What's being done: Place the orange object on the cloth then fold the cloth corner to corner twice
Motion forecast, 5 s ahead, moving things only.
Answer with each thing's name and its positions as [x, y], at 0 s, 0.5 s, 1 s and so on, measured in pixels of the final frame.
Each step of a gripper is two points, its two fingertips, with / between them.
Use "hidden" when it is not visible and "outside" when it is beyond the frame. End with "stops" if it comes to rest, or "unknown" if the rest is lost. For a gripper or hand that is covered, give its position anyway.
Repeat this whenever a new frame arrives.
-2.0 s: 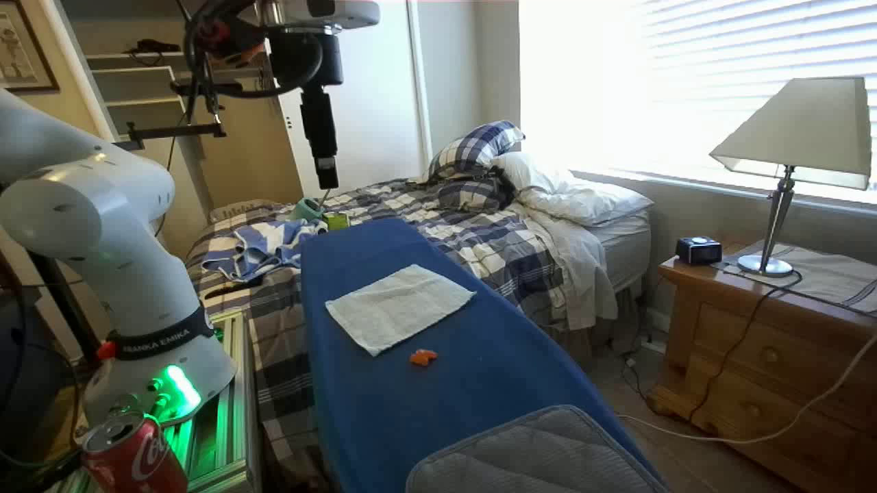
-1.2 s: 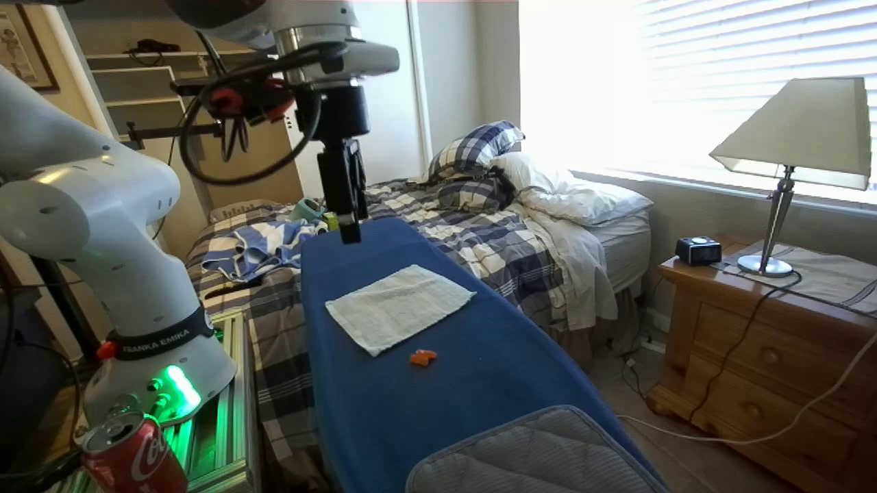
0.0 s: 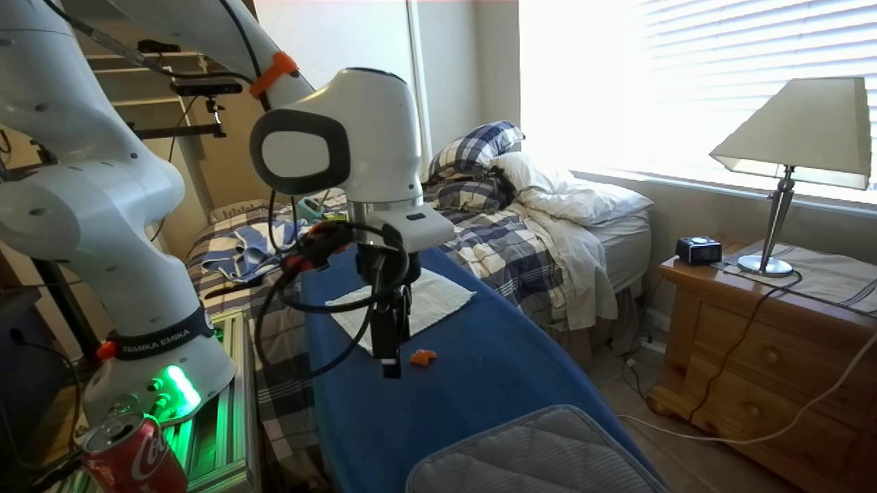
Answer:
small orange object: [423, 357] [423, 357] [423, 357] [423, 357] [425, 355] [428, 351] [436, 331] [437, 308] [422, 297] [407, 298] [405, 301]
gripper: [393, 374]/[402, 340] [411, 377]/[417, 347] [418, 370]/[422, 346] [421, 364]/[423, 355] [423, 361]/[424, 355] [429, 354]/[430, 350] [437, 335]/[437, 332] [439, 310]/[438, 308] [423, 299]/[422, 297] [409, 300]/[407, 298] [406, 302]/[403, 298]

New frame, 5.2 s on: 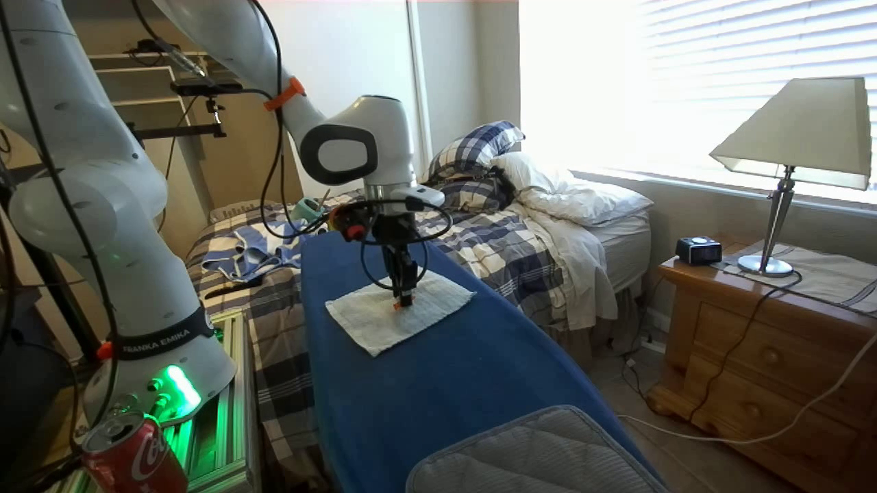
gripper: [406, 304]/[400, 296] [408, 302]/[394, 286] [403, 293]/[387, 276] [401, 295]/[384, 279] [401, 305]/[385, 288] [418, 297]/[399, 284] [426, 292]/[409, 278] [460, 288]/[446, 270] [467, 284]/[457, 263] [474, 291]/[463, 270] [476, 298]/[466, 280]

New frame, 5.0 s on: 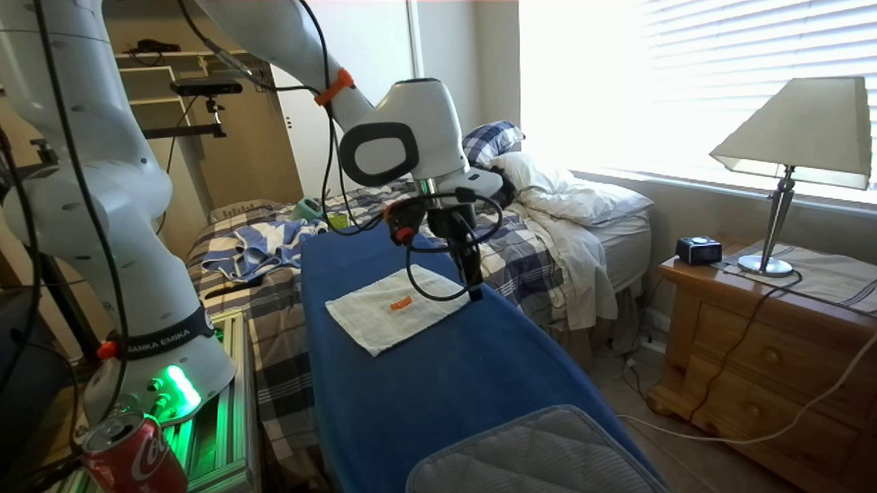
white cloth: [397, 307] [397, 307] [397, 307] [397, 307] [393, 307] [388, 307] [382, 307] [377, 307] [374, 306] stops
gripper: [476, 298]/[466, 280] [477, 300]/[469, 286] [475, 296]/[475, 295] [476, 293]/[476, 292] [452, 283]/[452, 282] [414, 280]/[414, 279] [392, 275]/[391, 274] [373, 273]/[372, 272] [359, 272]/[359, 272] [345, 274]/[345, 274] [339, 276]/[338, 275]

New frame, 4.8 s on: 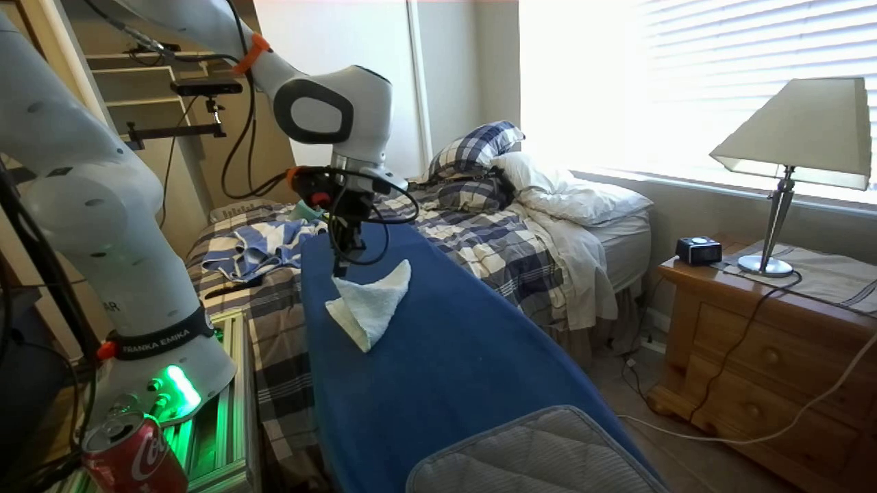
gripper: [340, 275]/[339, 275] [341, 280]/[336, 273] [351, 279]/[337, 262] [378, 268]/[356, 252] [378, 268]/[356, 252] [397, 261]/[370, 250] [415, 263]/[385, 255] [418, 264]/[387, 258] [413, 265]/[398, 262] [407, 264]/[406, 264] [421, 250]/[420, 250]

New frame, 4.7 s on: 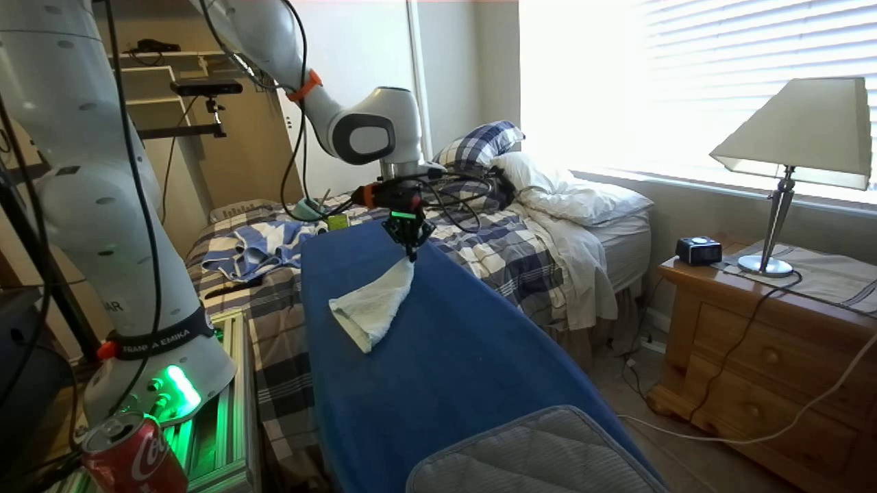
gripper: [412, 260]/[411, 260] [426, 244]/[426, 244] [422, 241]/[421, 241] [410, 241]/[409, 241] [399, 251]/[399, 251] [391, 258]/[390, 258] [390, 262]/[389, 262] [377, 275]/[376, 275] [374, 283]/[373, 283] [371, 292]/[370, 291] [369, 303]/[367, 301]

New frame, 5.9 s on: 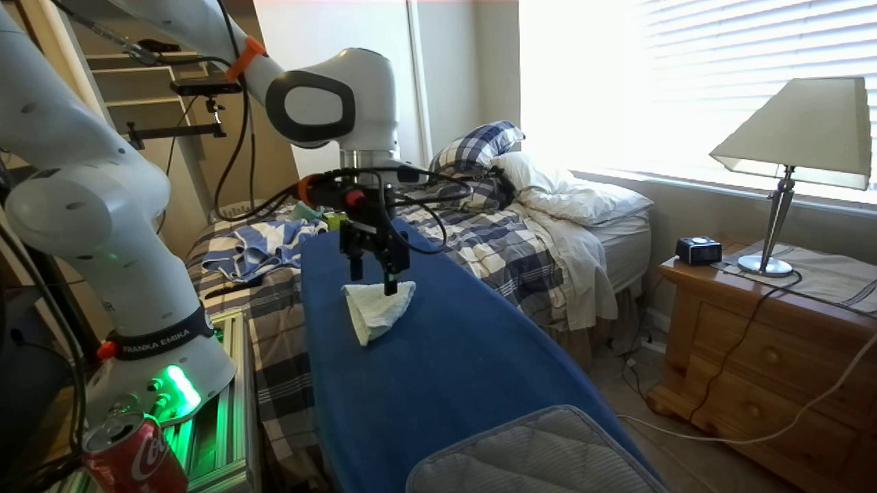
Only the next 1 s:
gripper: [390, 293]/[359, 280] [396, 255]/[366, 249] [393, 219]/[369, 214]

